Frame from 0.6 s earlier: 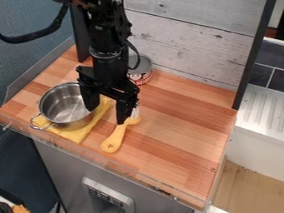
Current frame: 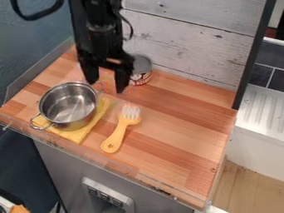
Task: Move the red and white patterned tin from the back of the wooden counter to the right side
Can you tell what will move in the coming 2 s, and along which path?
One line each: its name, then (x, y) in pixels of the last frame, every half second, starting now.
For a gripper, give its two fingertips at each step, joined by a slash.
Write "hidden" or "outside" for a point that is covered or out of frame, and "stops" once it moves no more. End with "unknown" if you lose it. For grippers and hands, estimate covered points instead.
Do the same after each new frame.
red and white patterned tin: (136, 69) (136, 69) (136, 69) (154, 83) (172, 98)
black robot gripper: (91, 84)/(119, 92) (93, 70)/(120, 75) (96, 65)/(123, 68) (115, 80)/(143, 83) (134, 95)/(163, 98)

